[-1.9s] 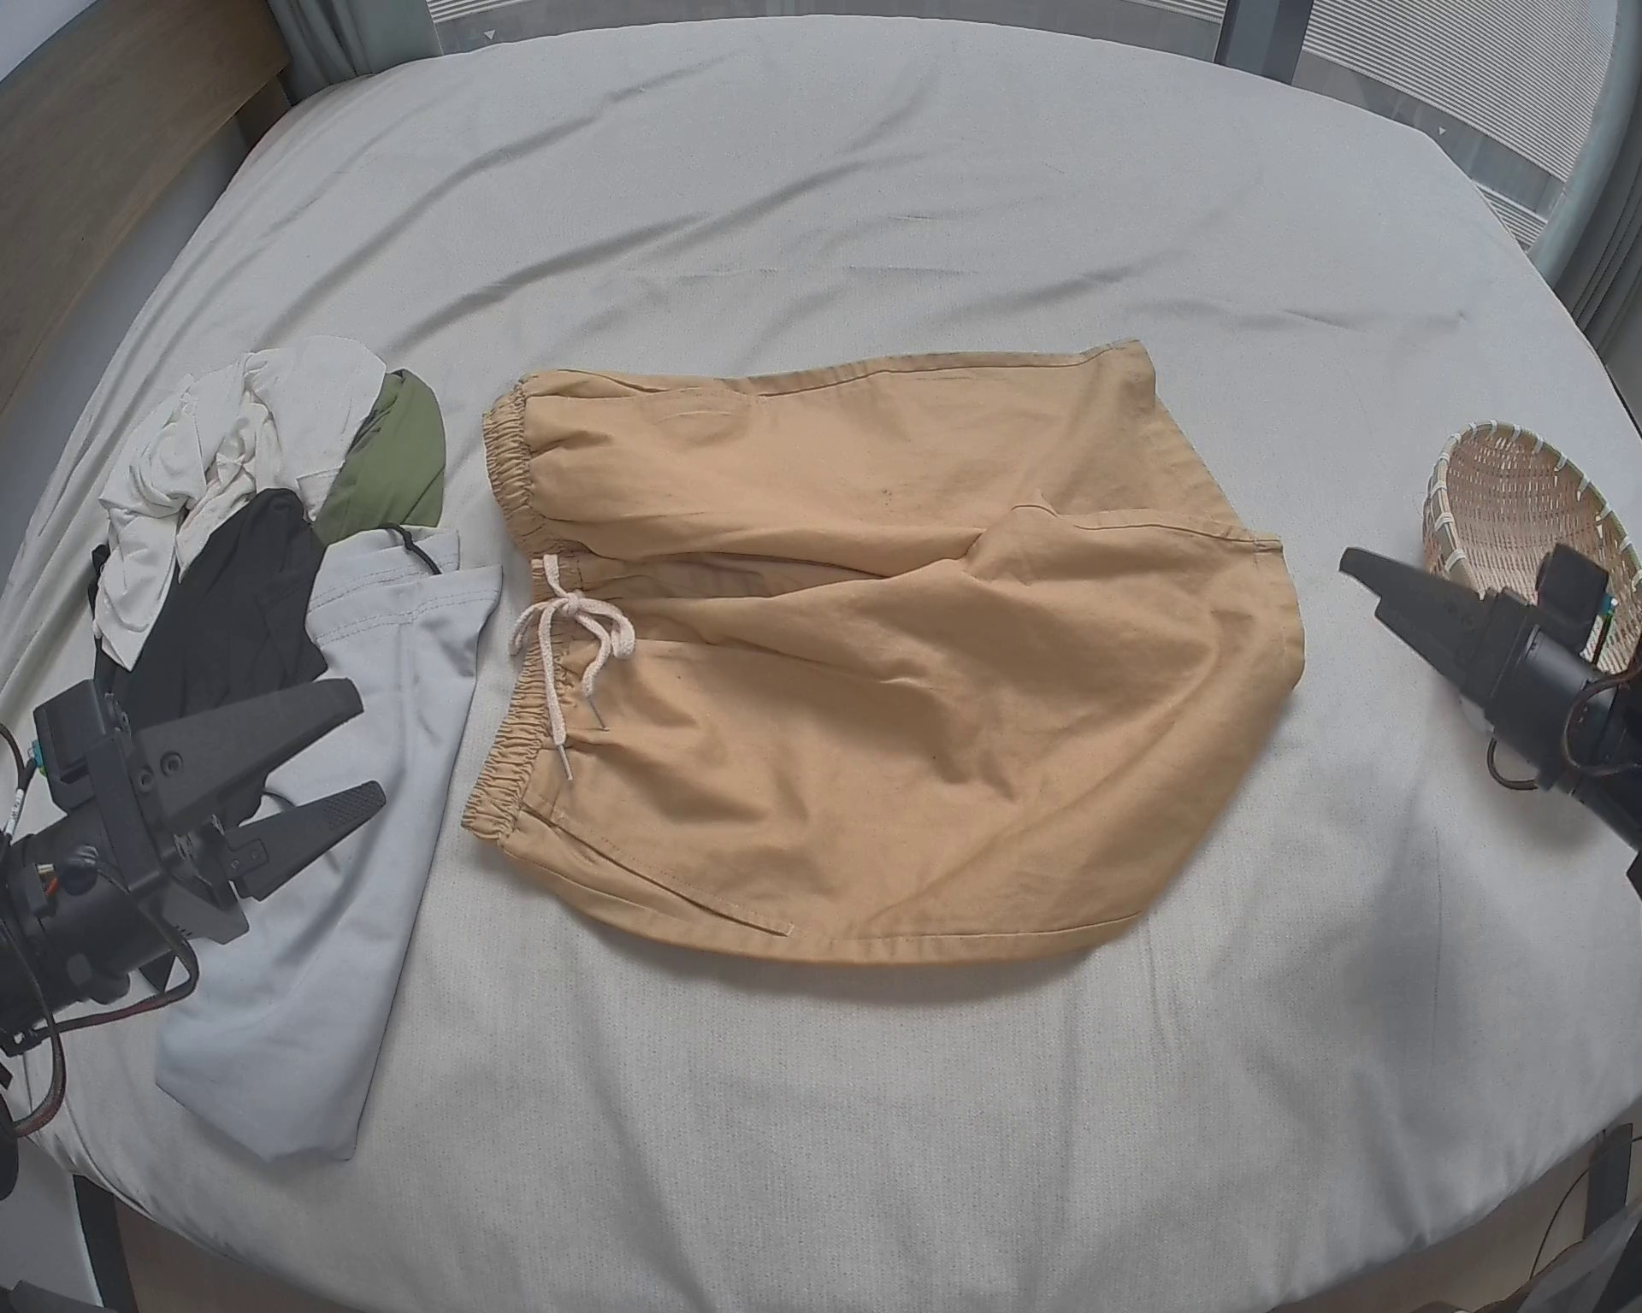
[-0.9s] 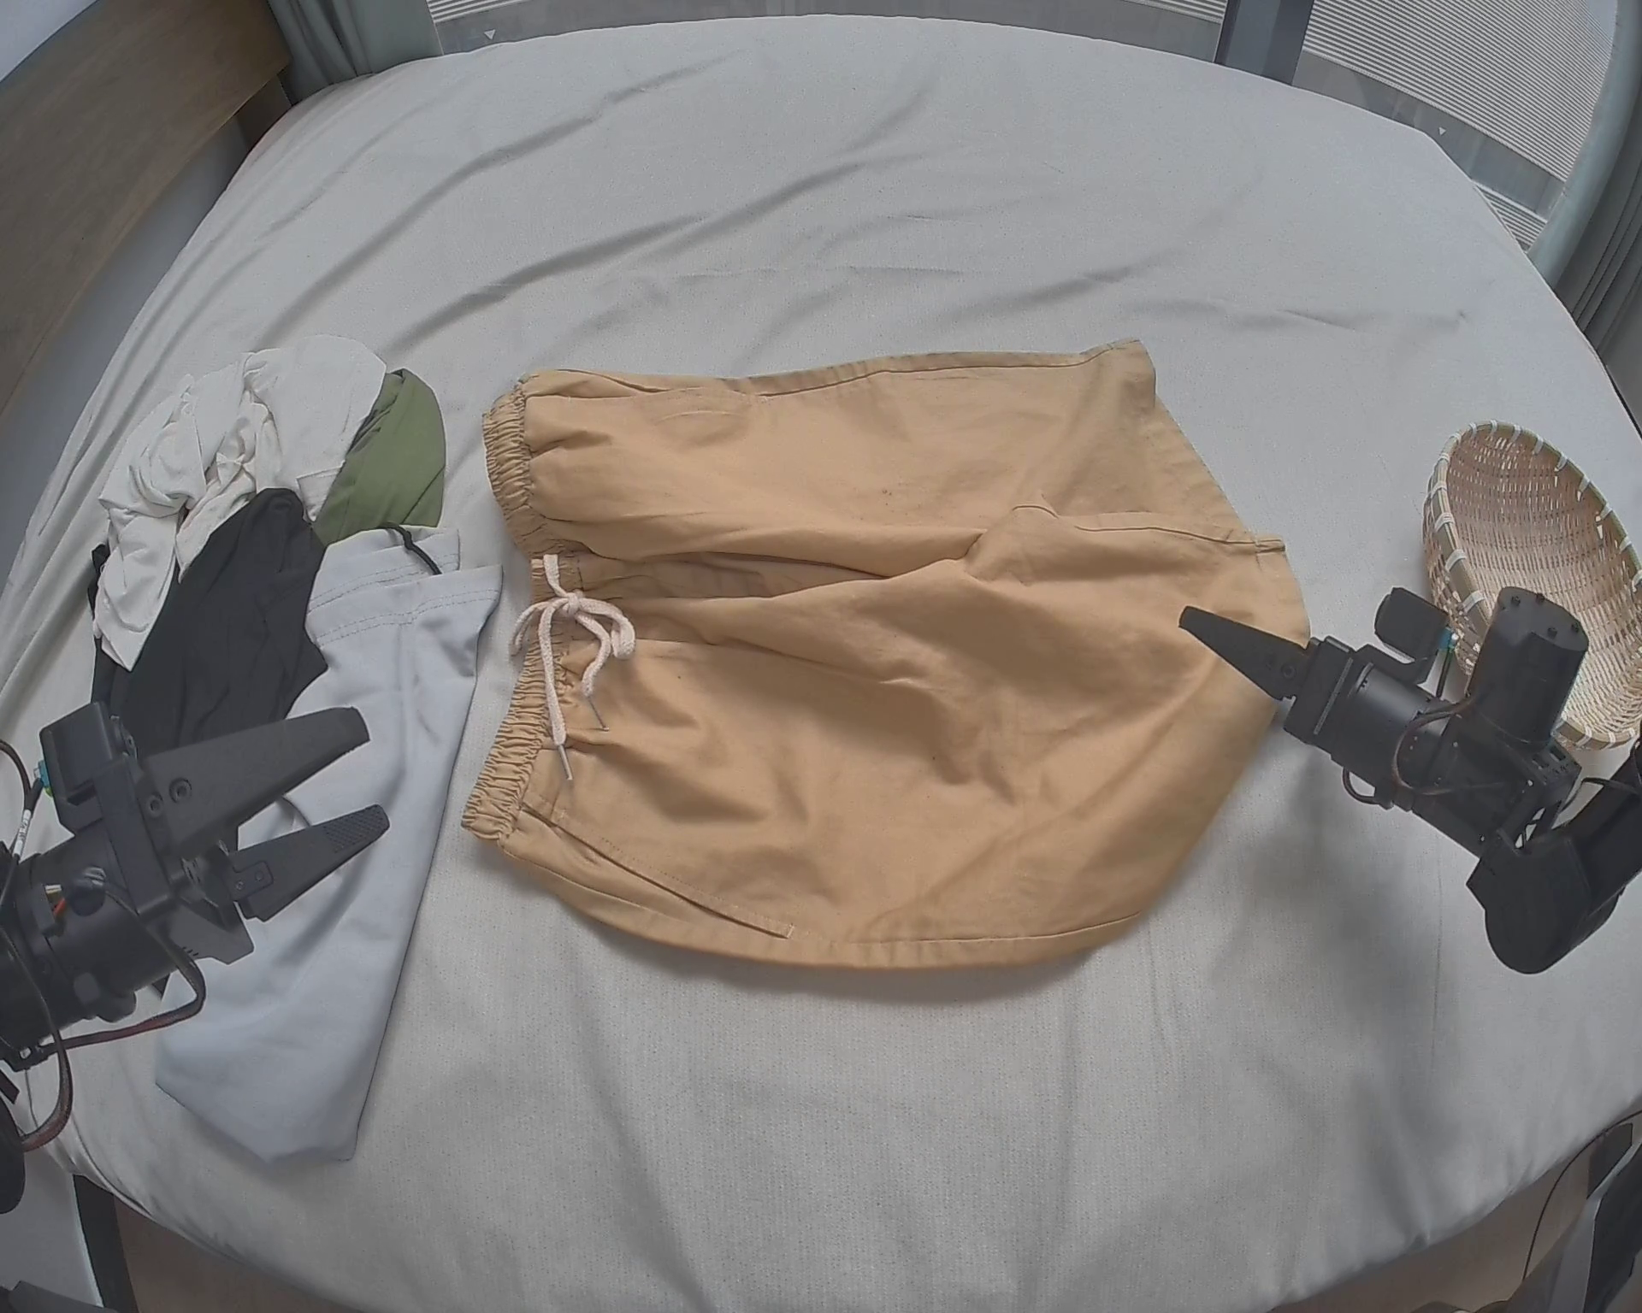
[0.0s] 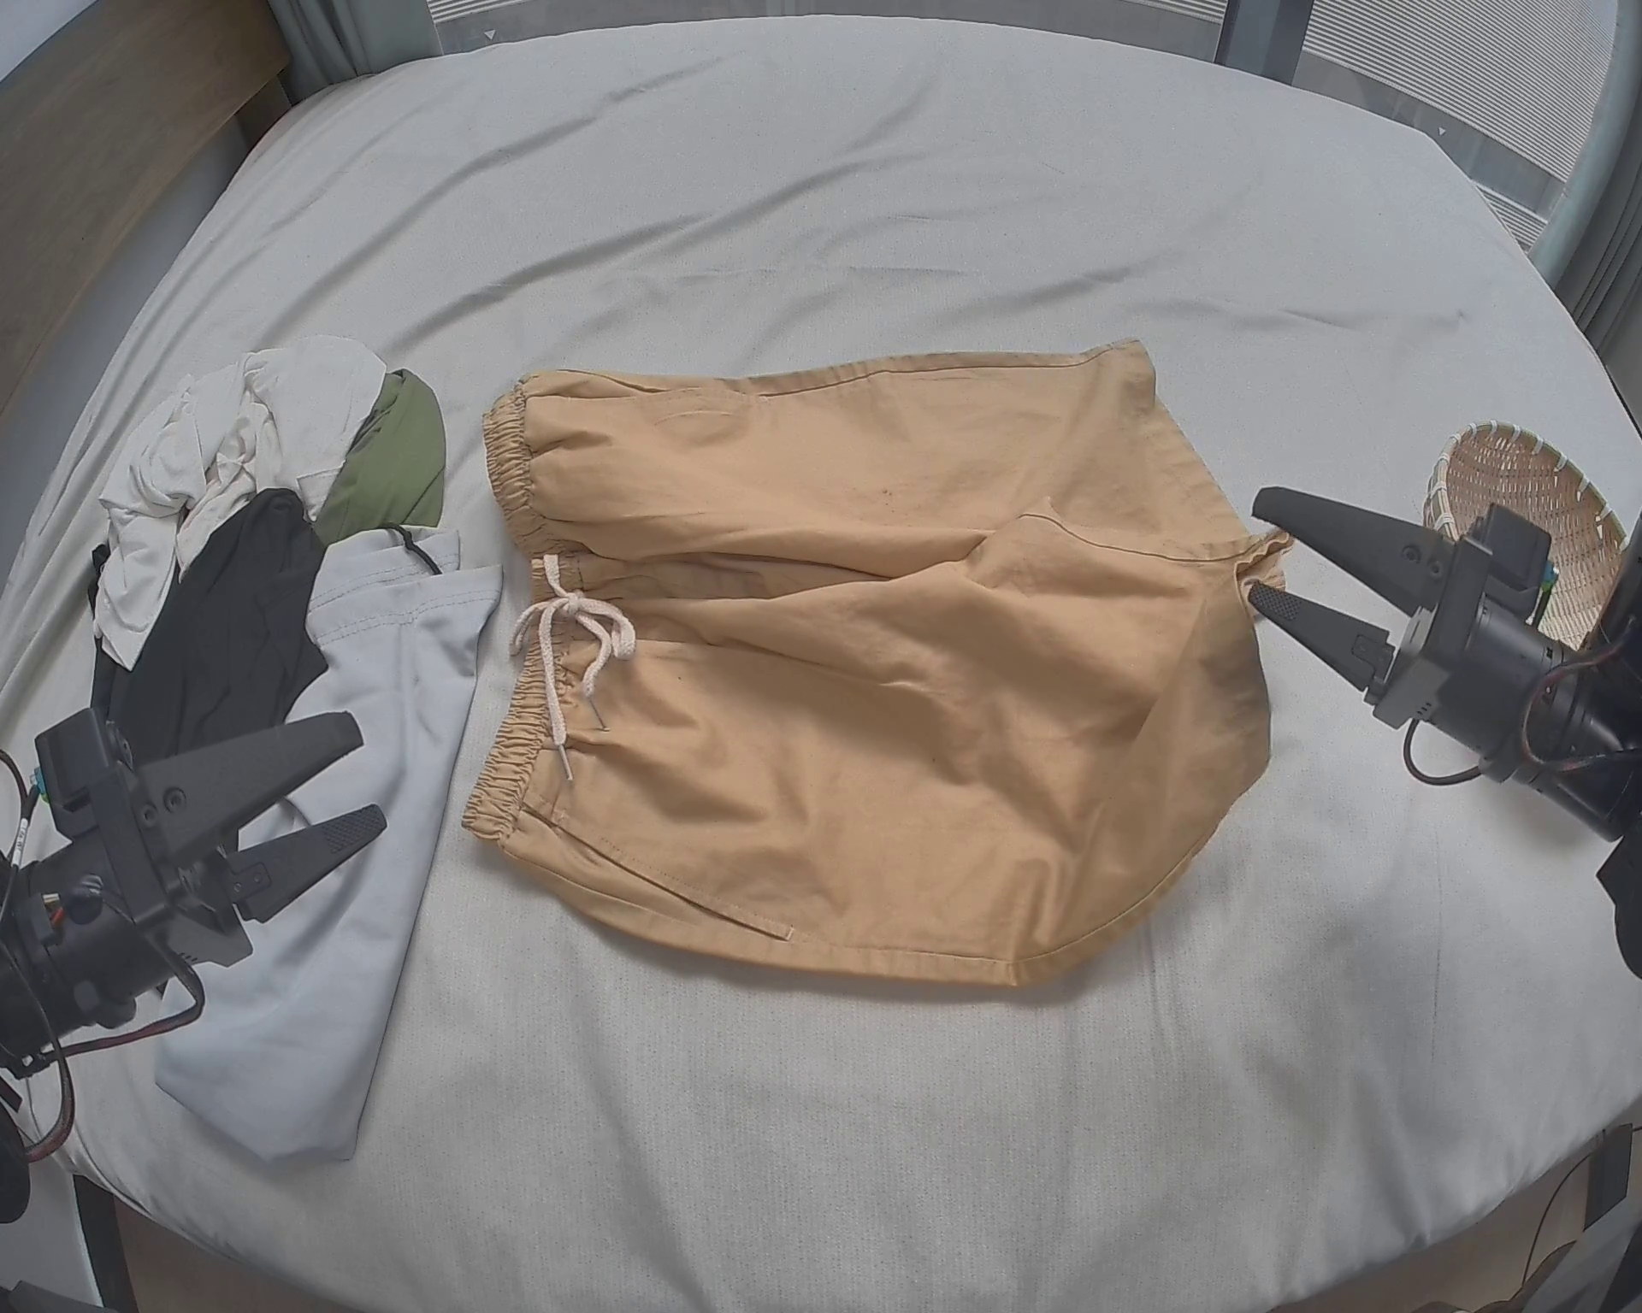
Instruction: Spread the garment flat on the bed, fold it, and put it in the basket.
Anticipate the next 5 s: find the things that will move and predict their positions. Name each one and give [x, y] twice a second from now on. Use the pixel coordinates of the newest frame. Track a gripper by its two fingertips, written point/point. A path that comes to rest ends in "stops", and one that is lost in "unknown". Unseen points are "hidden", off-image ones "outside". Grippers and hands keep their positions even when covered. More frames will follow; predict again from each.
tan drawstring shorts: [877, 659] [895, 667] [895, 667] [895, 667] [902, 672] stops
robot's left gripper: [372, 811]/[345, 732] [380, 835]/[355, 760] [381, 850]/[358, 777] [380, 849]/[357, 776] [378, 847]/[357, 775] [403, 903]/[440, 863] [444, 842]/[500, 787] [498, 806]/[550, 762] [514, 809]/[520, 805] stops
robot's right gripper: [1278, 477]/[1270, 569] [1325, 644]/[1356, 681] [1269, 773]/[1324, 766] [1220, 808]/[1271, 793] [1289, 901]/[1313, 887] [1408, 835]/[1436, 848] [1416, 850]/[1444, 859] [1425, 858]/[1450, 860] [1376, 904]/[1407, 911] [1258, 921]/[1313, 927] [1256, 946]/[1262, 947]

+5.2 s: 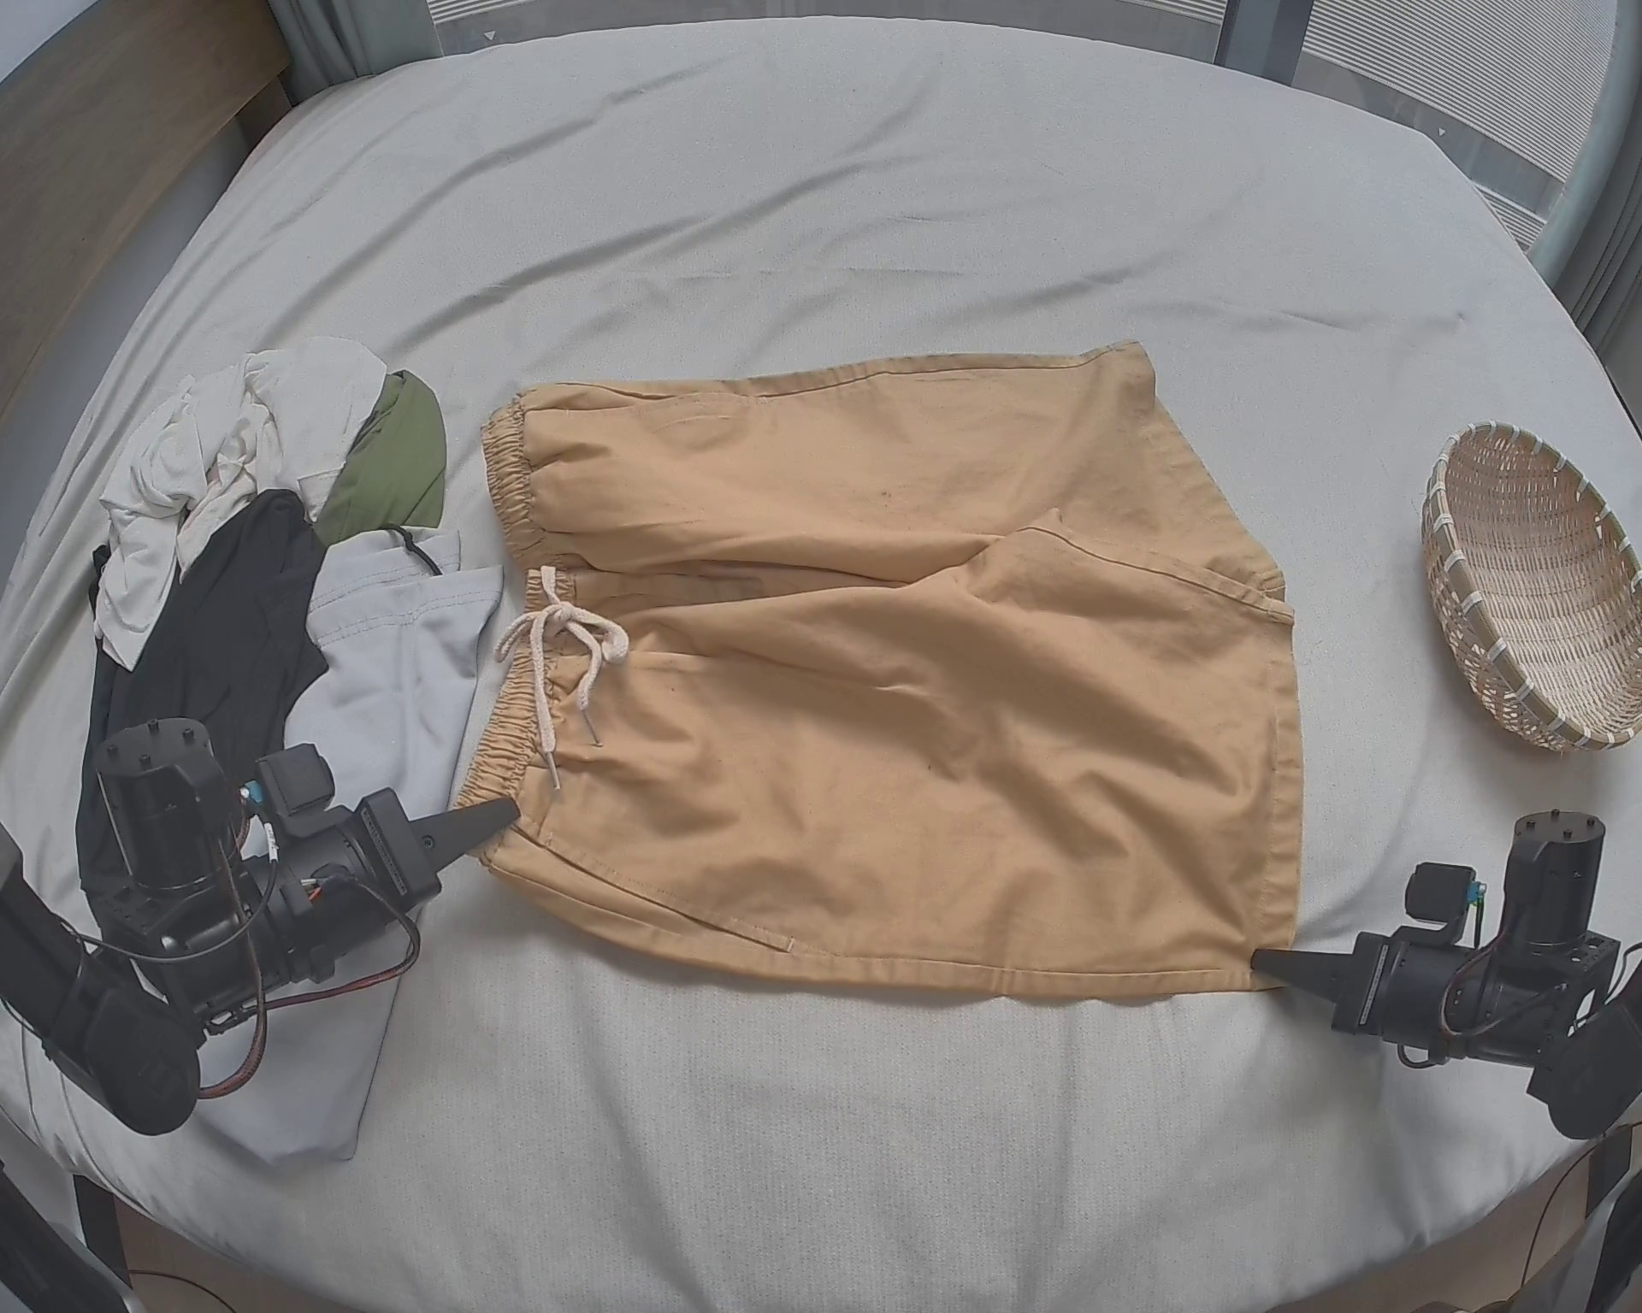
tan drawstring shorts: [900, 685] [911, 730] [919, 785] [913, 846] [906, 844] [891, 829] [887, 827] [891, 833] [893, 836] [893, 836] [885, 795]
robot's left gripper: [507, 817]/[512, 813] [498, 944]/[502, 940] [485, 1031]/[489, 1029] [471, 1128]/[475, 1127] [446, 1047]/[450, 1047] [396, 834]/[399, 832] [423, 959]/[426, 959] [432, 997]/[436, 997] [428, 993]/[432, 993] [420, 994]/[424, 995] [423, 1009]/[427, 1009]
robot's right gripper: [1261, 956]/[1266, 957] [1301, 997]/[1305, 998] [1328, 1079]/[1332, 1078] [1355, 1144]/[1359, 1143] [1420, 964]/[1423, 963] [1475, 732]/[1476, 734] [1282, 1163]/[1341, 1136] [1213, 1220]/[1284, 1189] [1158, 1247]/[1234, 1215] [1194, 1223]/[1199, 1221] [1242, 1161]/[1246, 1160]

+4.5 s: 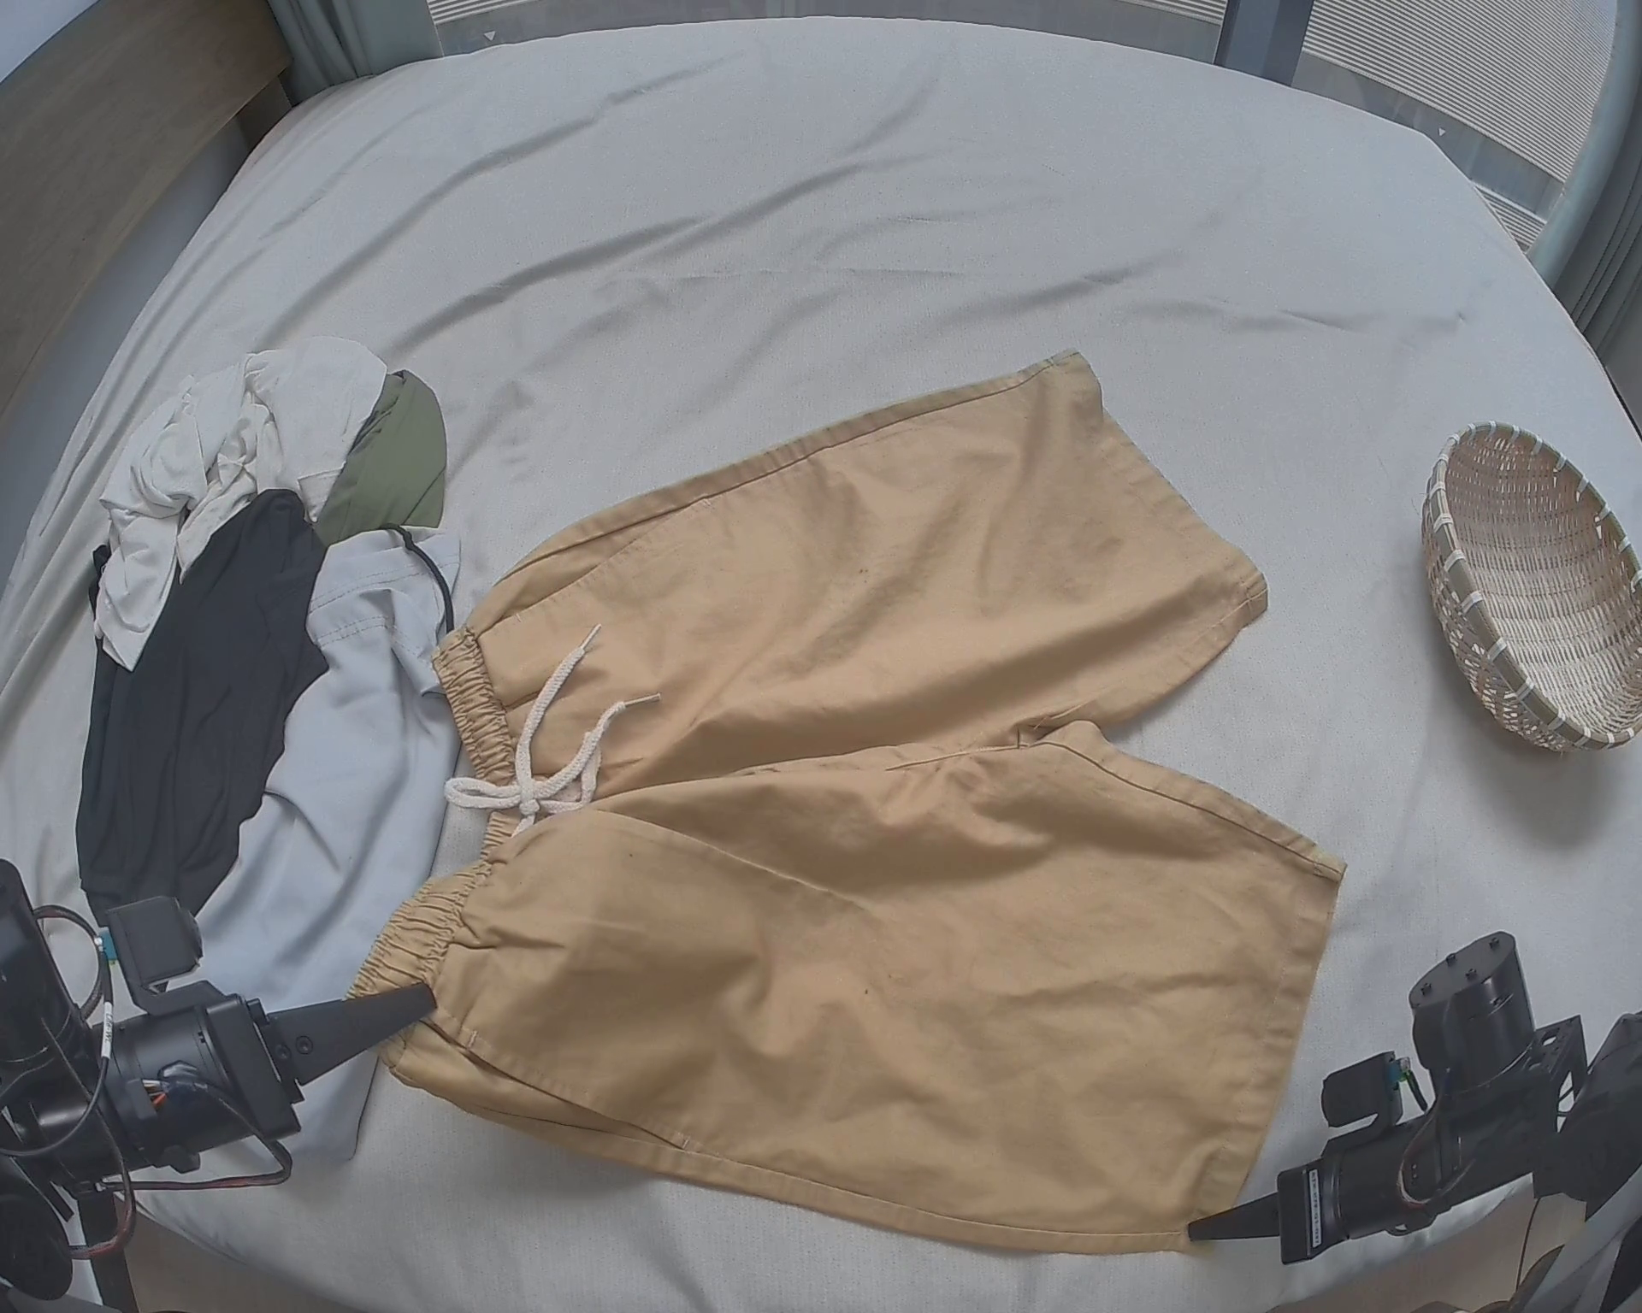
tan drawstring shorts: [893, 836] [885, 795] [877, 753] [877, 710] [885, 668] [887, 638] [886, 612] [876, 605] [867, 598] [854, 605] [842, 613]
robot's left gripper: [420, 994]/[424, 995] [423, 1009]/[427, 1009] [420, 958]/[424, 958] [414, 918]/[416, 917] [394, 804]/[395, 801] [412, 730]/[415, 724] [436, 720]/[439, 713] [449, 677]/[453, 670] [452, 656]/[456, 648] [438, 705]/[475, 628] [387, 733]/[435, 624]
robot's right gripper: [1194, 1223]/[1199, 1221] [1242, 1161]/[1246, 1160] [1440, 762]/[1439, 764] [1516, 545]/[1514, 550] [1465, 458]/[1465, 464] [1394, 394]/[1394, 400] [1297, 343]/[1299, 348] [1221, 315]/[1223, 321] [1174, 296]/[1177, 300] [1125, 260]/[1162, 311] [1180, 369]/[1231, 439]

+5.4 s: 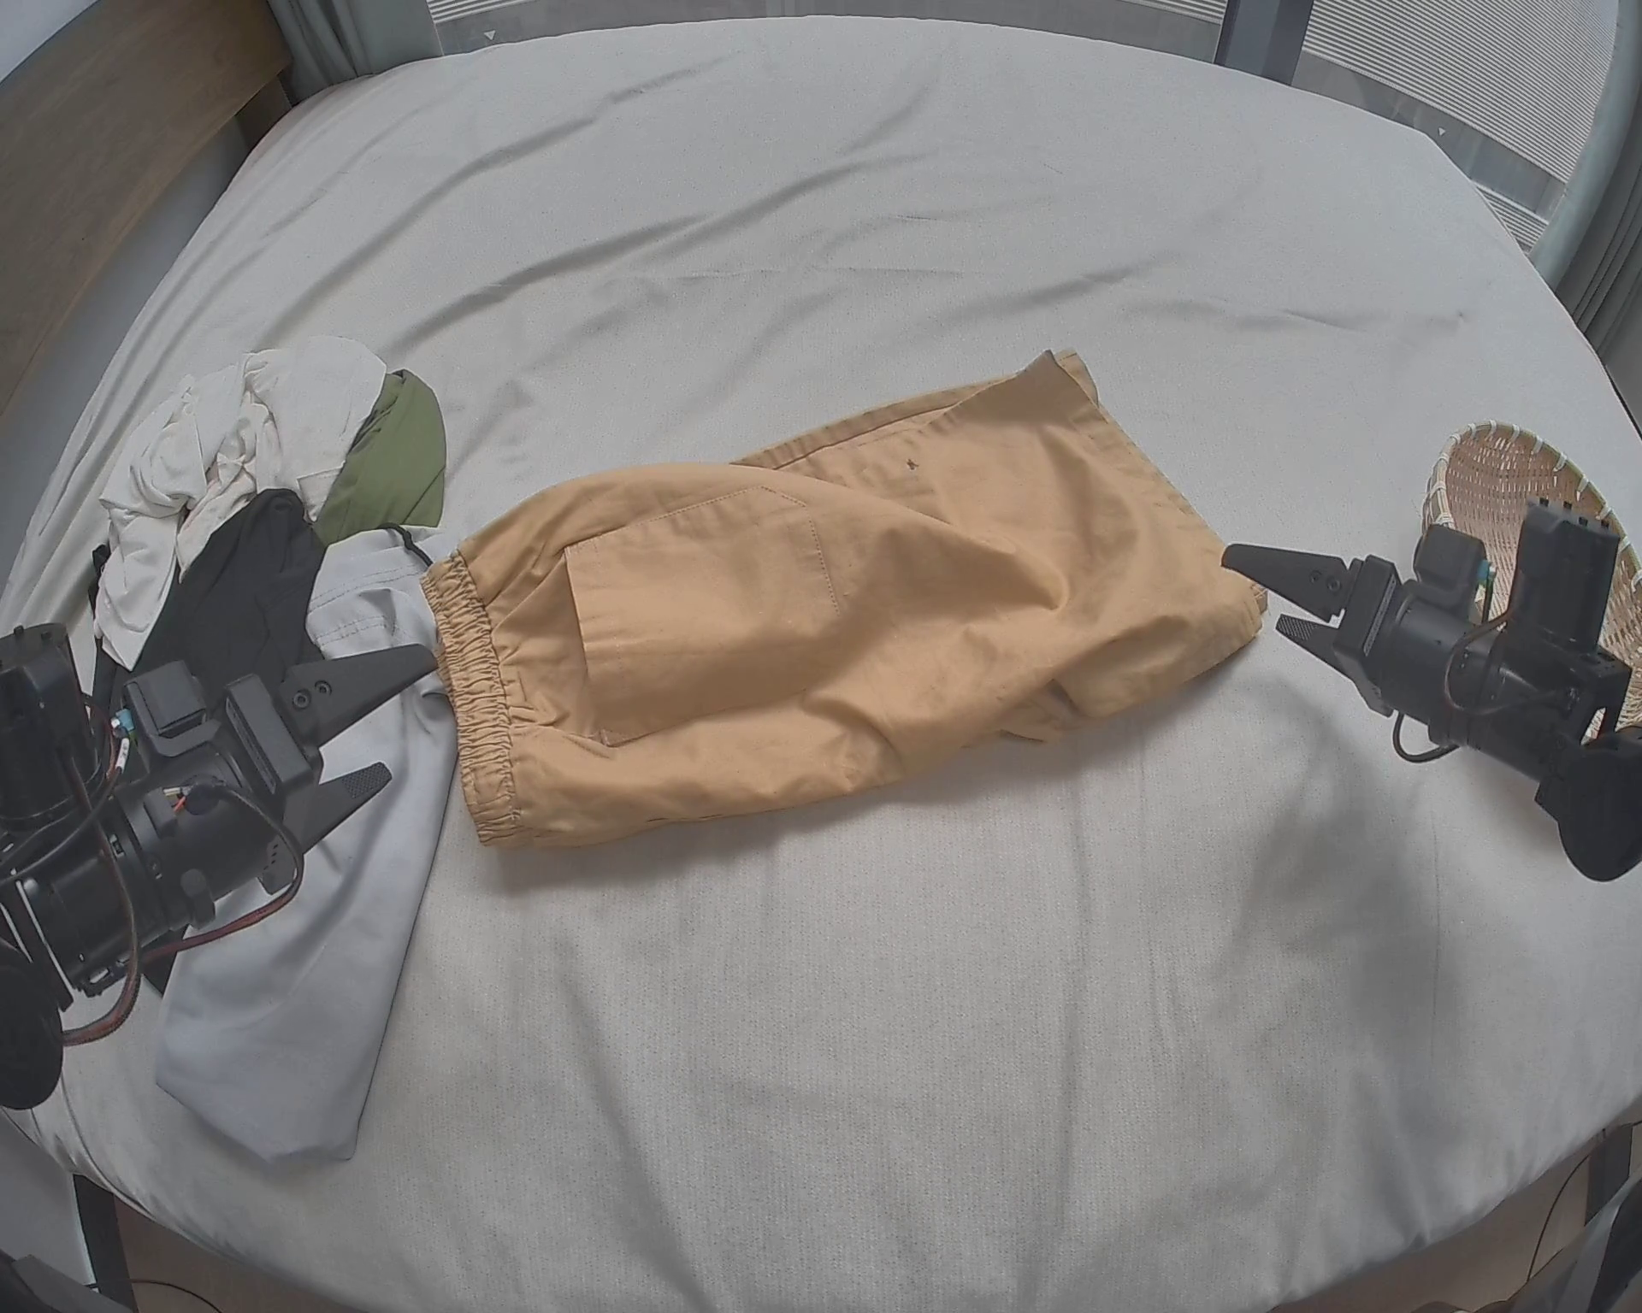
tan drawstring shorts: [836, 616] [836, 616] [837, 614] [839, 611] [839, 613] [839, 613] [842, 613] [878, 637] [975, 734] [1023, 827] [1042, 869]
robot's left gripper: [382, 769]/[425, 662] [373, 773]/[413, 667] [374, 773]/[414, 668] [378, 781]/[419, 677] [378, 789]/[420, 685] [381, 801]/[424, 700] [379, 800]/[420, 698] [385, 827]/[423, 729] stops
robot's right gripper: [1236, 553]/[1290, 618] [1220, 571]/[1271, 639] [1239, 590]/[1242, 595] [1259, 536]/[1262, 541] [1244, 547]/[1291, 623] [1194, 563]/[1248, 644] [1150, 535]/[1162, 560] [1227, 571]/[1230, 577] [1381, 849]/[1384, 853] [1406, 949]/[1454, 964] [1551, 735]/[1596, 785]

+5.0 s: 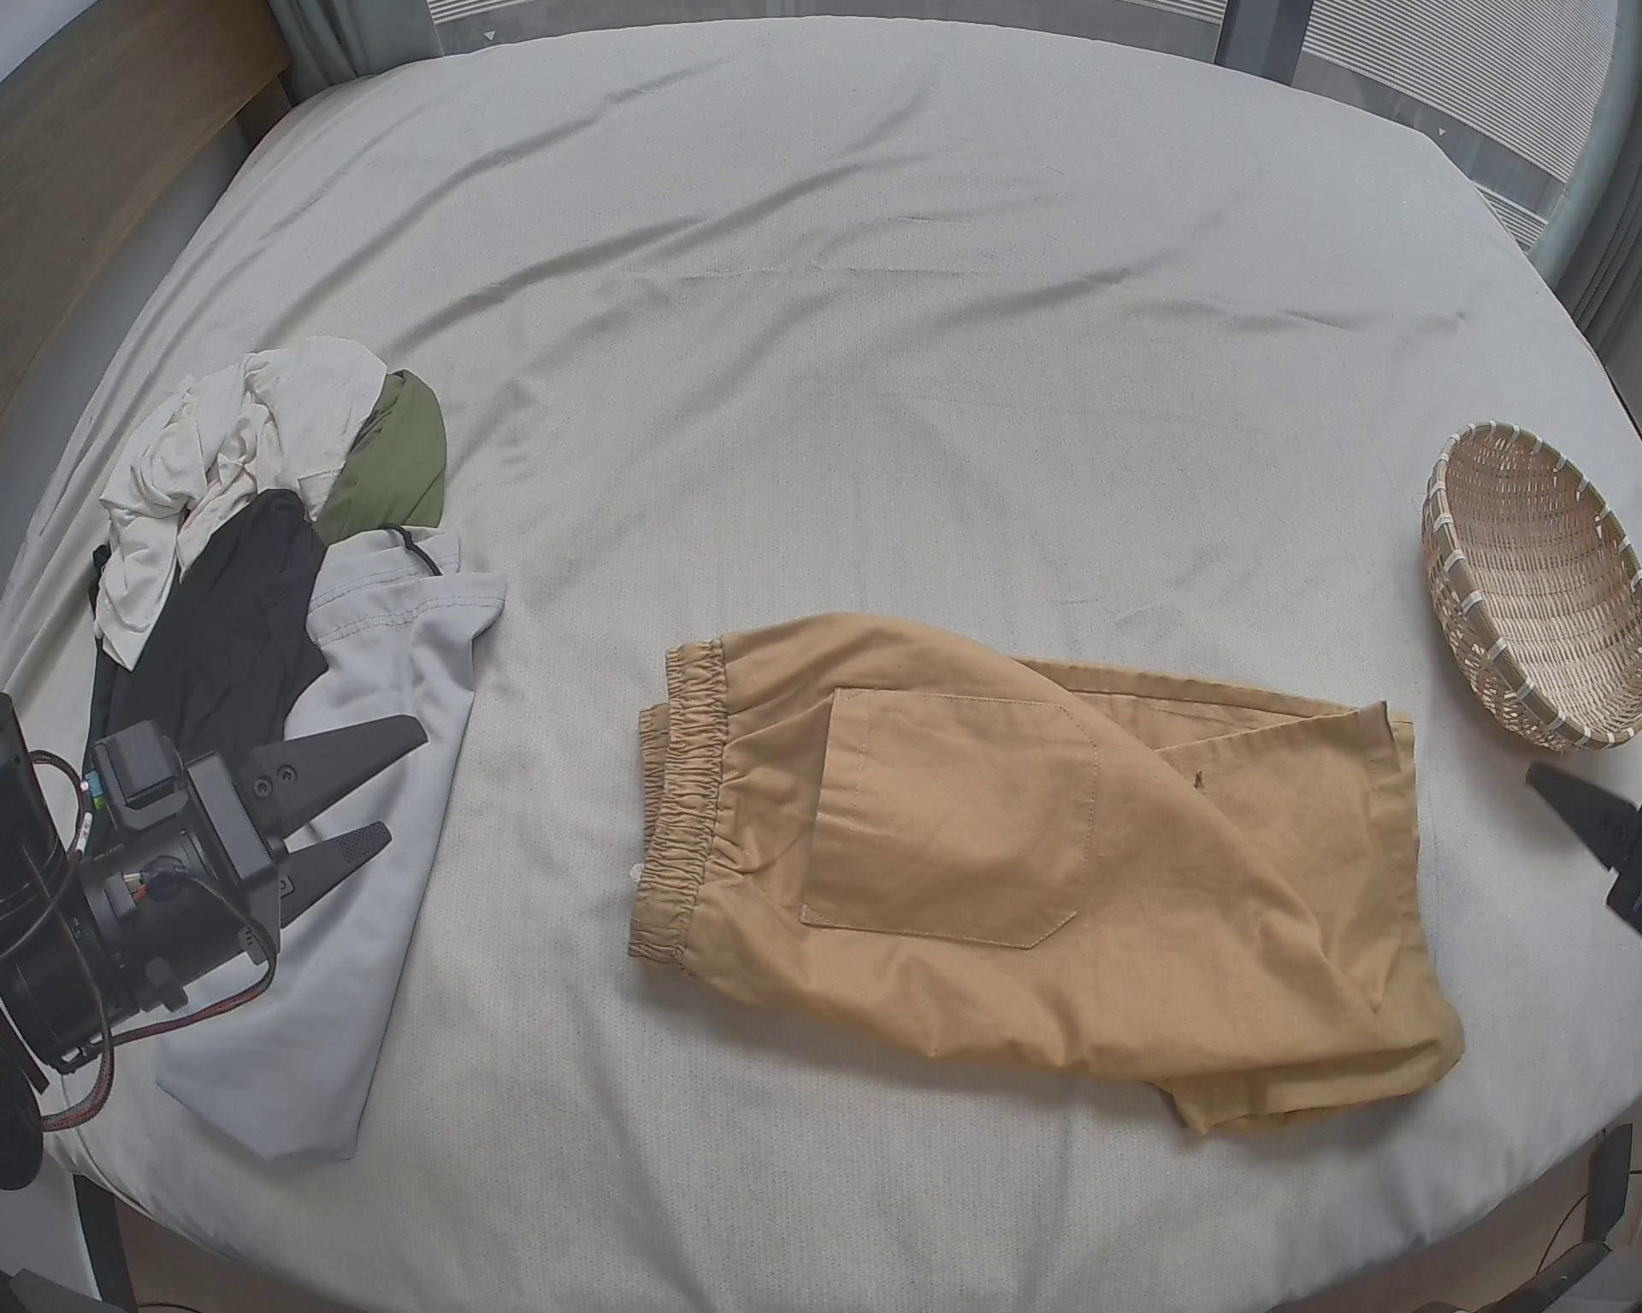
robot's left gripper: [381, 826]/[414, 731] [383, 826]/[412, 733] [389, 835]/[415, 745] [390, 845]/[415, 757] [389, 854]/[414, 768] [389, 858]/[415, 774] [387, 854]/[410, 770] [390, 860]/[412, 776] [390, 868]/[414, 786] stops
robot's right gripper: [1551, 735]/[1596, 785] [1427, 698]/[1481, 744] [1346, 663]/[1413, 700] [1361, 694]/[1364, 695] [1370, 679]/[1389, 688] [1328, 697]/[1398, 707] [1364, 708]/[1367, 709] [1393, 694]/[1397, 695] [1334, 703]/[1400, 698] [1362, 715]/[1366, 715] [1415, 699]/[1419, 699]

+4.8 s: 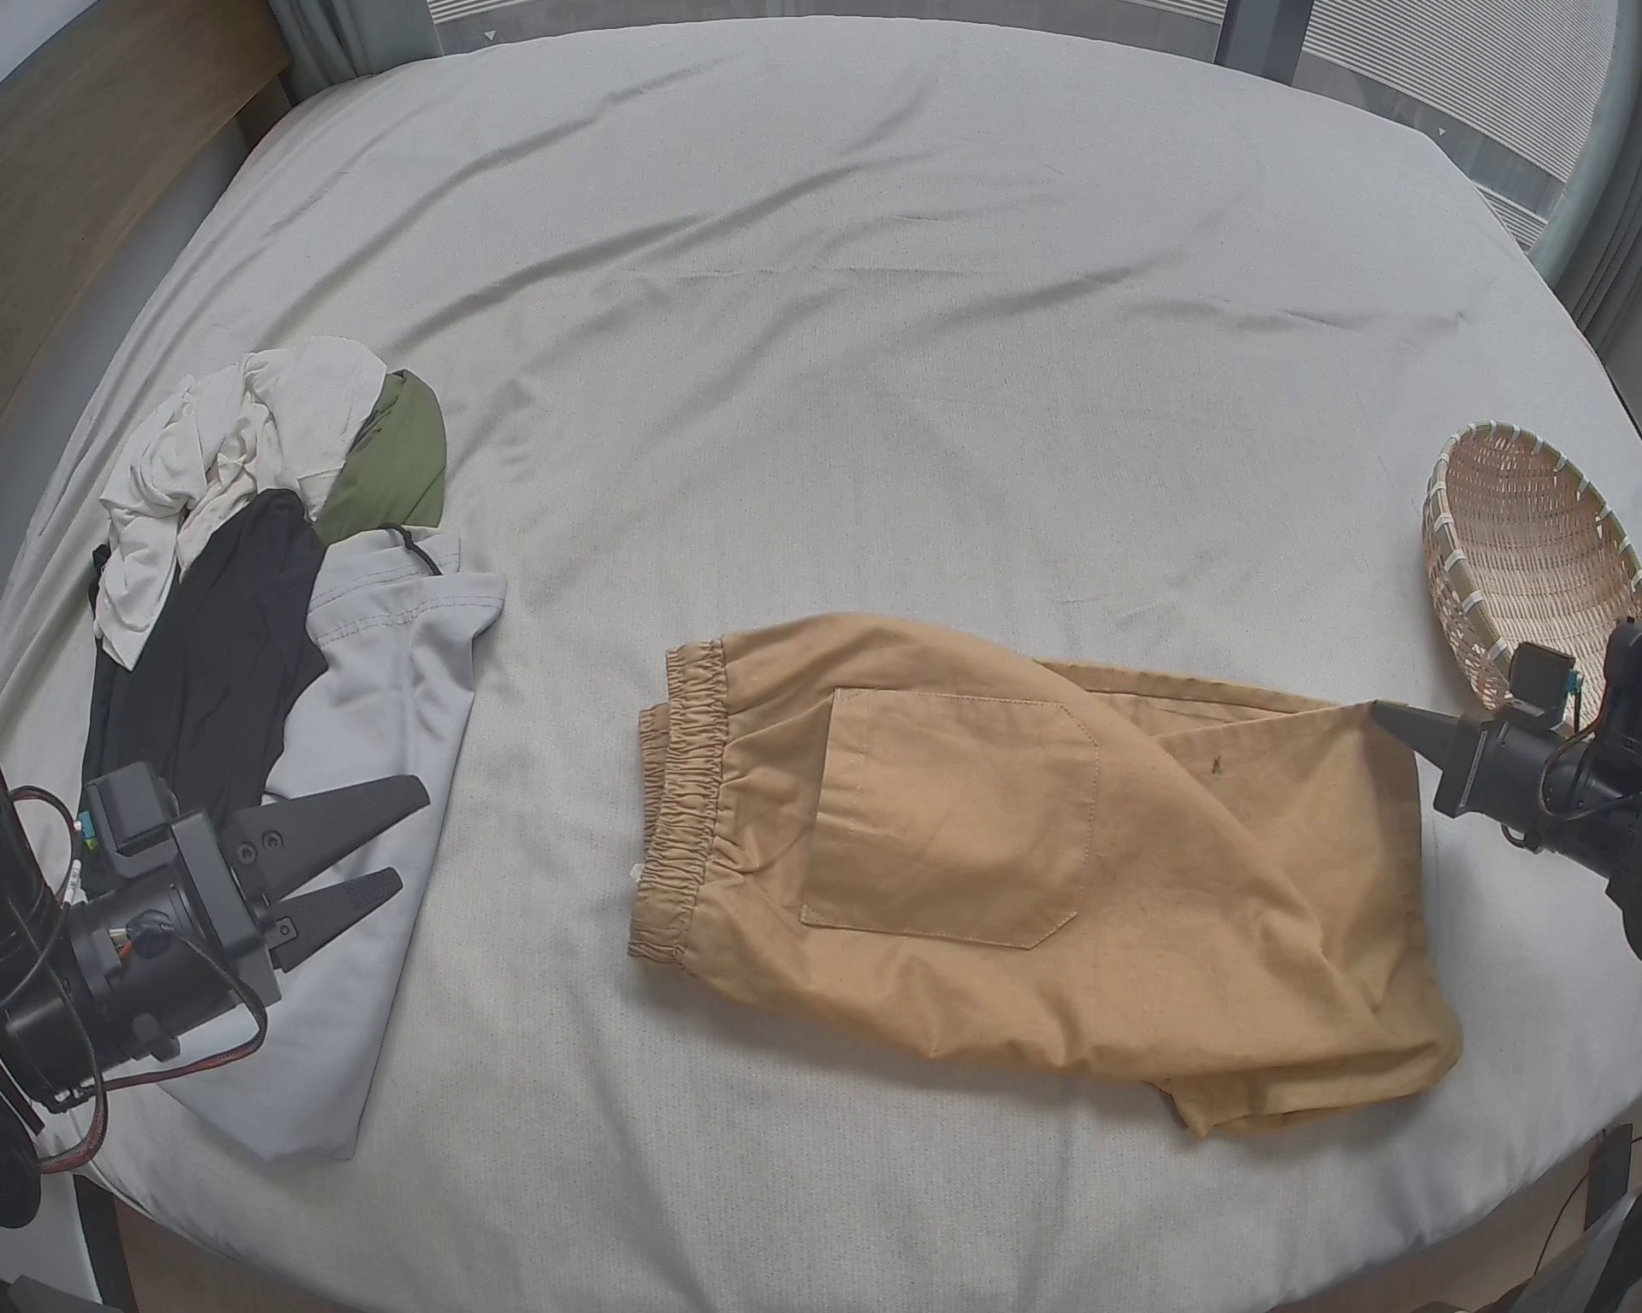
robot's left gripper: [393, 874]/[416, 793] [397, 890]/[421, 812] [408, 912]/[435, 840] [418, 954]/[447, 894] [415, 970]/[443, 914] [418, 975]/[447, 920] [419, 977]/[448, 923] [419, 977]/[449, 922] [422, 983]/[456, 937] [447, 964]/[489, 912] [520, 891]/[572, 834]
robot's right gripper: [1391, 698]/[1395, 698] [1427, 695]/[1431, 695] [1440, 687]/[1444, 687] [1422, 661]/[1490, 665] [1427, 652]/[1495, 660] [1426, 664]/[1494, 673] [1428, 661]/[1495, 669] [1425, 672]/[1492, 680] [1418, 677]/[1485, 685] [1412, 664]/[1479, 679] [1380, 638]/[1452, 663]

